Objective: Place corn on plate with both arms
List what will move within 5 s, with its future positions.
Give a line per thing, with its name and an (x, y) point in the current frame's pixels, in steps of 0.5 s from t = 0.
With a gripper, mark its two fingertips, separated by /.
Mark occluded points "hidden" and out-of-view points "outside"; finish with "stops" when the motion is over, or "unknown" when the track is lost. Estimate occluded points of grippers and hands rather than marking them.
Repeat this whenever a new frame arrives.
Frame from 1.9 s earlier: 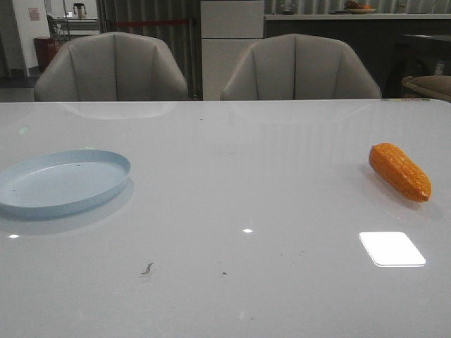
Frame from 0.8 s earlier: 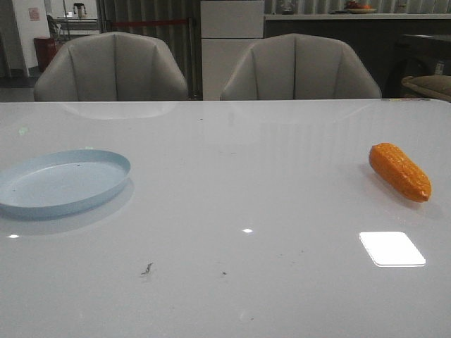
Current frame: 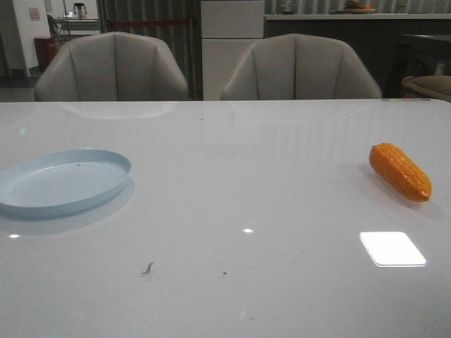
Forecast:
light blue plate: (61, 183) (61, 183) (61, 183) (61, 183) (61, 183) (61, 183) (61, 181) (74, 158) (140, 115) (207, 116) (218, 161)
robot's left gripper: outside outside outside outside outside/(6, 148) outside/(17, 181) (1, 184)/(10, 184) (15, 150)/(23, 149) (90, 111)/(97, 108) (157, 112)/(164, 109) (163, 157)/(170, 155)

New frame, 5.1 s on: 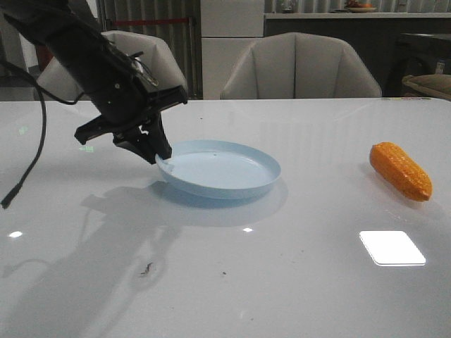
orange corn cob: (400, 172) (400, 172) (400, 172) (400, 172) (400, 172) (405, 172) (394, 135) (293, 90) (228, 130) (219, 154) (214, 168)
robot's left gripper: (163, 166)/(170, 164) (151, 138)/(180, 129) (75, 6)/(106, 3) outside outside outside outside outside stops
robot's right gripper: outside outside outside outside (390, 130)/(434, 134) (381, 181)/(422, 185) (373, 142)/(403, 145) (277, 56)/(305, 57) (203, 151)/(232, 149) (195, 181)/(224, 180) (188, 135)/(223, 136)

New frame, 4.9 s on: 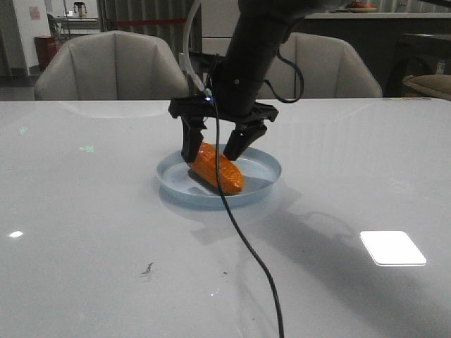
robot's right gripper: (188, 162)/(223, 161) (241, 25)/(278, 31) outside outside outside stops

